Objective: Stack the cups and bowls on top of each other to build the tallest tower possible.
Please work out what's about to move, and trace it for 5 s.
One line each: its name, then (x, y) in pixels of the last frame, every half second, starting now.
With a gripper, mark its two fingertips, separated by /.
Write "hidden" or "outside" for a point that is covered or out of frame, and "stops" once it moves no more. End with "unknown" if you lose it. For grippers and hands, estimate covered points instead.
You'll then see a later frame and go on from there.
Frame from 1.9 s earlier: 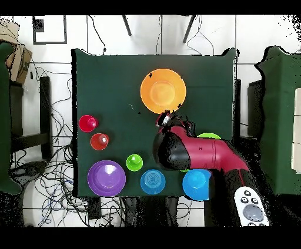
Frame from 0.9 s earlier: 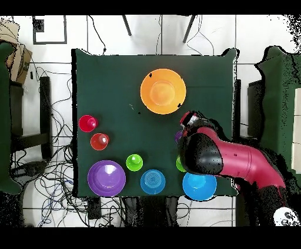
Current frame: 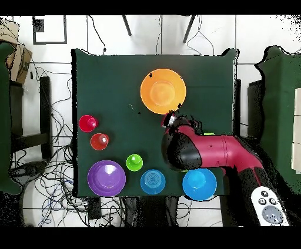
gripper: (177, 111)/(186, 115) (172, 114)/(182, 117) (164, 125)/(174, 127) (167, 129)/(177, 132) (182, 136)/(191, 141) (172, 137)/(181, 140) (161, 140)/(169, 143) (165, 143)/(173, 146) (171, 144)/(179, 147) stops

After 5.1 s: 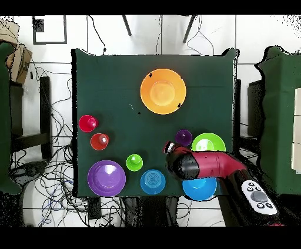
small purple cup: (184, 138) (184, 138) (184, 138) (185, 138) (186, 137) (186, 138) (186, 137) (181, 139) (179, 139) stops
gripper: (172, 143)/(180, 147) (173, 142)/(181, 146) (178, 142)/(186, 146) (181, 139)/(189, 143) (186, 138)/(194, 142) (188, 137)/(196, 141) (189, 136)/(197, 140) (186, 134)/(194, 138) (181, 133)/(189, 136) (178, 132)/(186, 135) (178, 132)/(186, 135)

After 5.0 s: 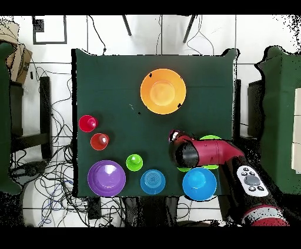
small purple cup: (178, 138) (175, 130) (176, 130) (176, 130) (174, 130) (171, 128) (168, 121) (174, 112) (183, 104) (184, 100) (182, 101)
gripper: (179, 131)/(186, 134) (183, 131)/(183, 131) (184, 131)/(184, 131) (184, 131)/(184, 131) (183, 131)/(183, 131) (179, 129)/(179, 129) (178, 120)/(178, 120) (188, 113)/(188, 113) (196, 104)/(196, 104) (194, 103)/(194, 103) (192, 104)/(192, 104)

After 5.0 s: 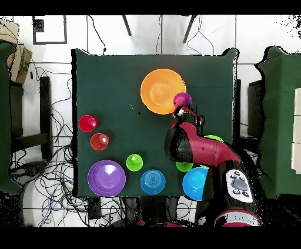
small purple cup: (182, 101) (180, 101) (180, 100) (181, 99) (178, 93) (175, 84) (175, 85) (172, 88) (169, 90) (169, 89) (170, 88)
gripper: (192, 104)/(192, 104) (191, 103)/(191, 103) (191, 102)/(191, 102) (191, 101)/(191, 101) (189, 96)/(189, 96) (187, 87)/(187, 87) (187, 86)/(187, 86) (182, 91)/(182, 91) (179, 93)/(179, 93) (179, 91)/(179, 91) (180, 90)/(180, 90)

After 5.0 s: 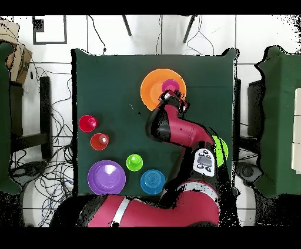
small purple cup: (170, 88) (170, 90) (167, 88) (172, 94) (166, 89) (168, 91) stops
gripper: (180, 90)/(180, 90) (180, 92)/(180, 92) (177, 92)/(177, 92) (173, 88)/(180, 93) (180, 87)/(187, 94) (190, 86)/(197, 93) (200, 96)/(207, 103) (192, 106)/(200, 112) (190, 111)/(197, 117) (202, 116)/(208, 122) (198, 116)/(205, 122)

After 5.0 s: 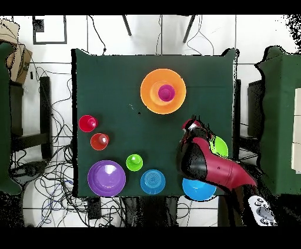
gripper: (199, 116)/(205, 123) (192, 114)/(199, 120) (193, 116)/(199, 122) (194, 120)/(200, 126) (188, 121)/(194, 127) (185, 121)/(191, 127) (193, 122)/(199, 128) (203, 125)/(209, 132) (200, 127)/(206, 134) (194, 127)/(201, 133) (190, 130)/(197, 136)

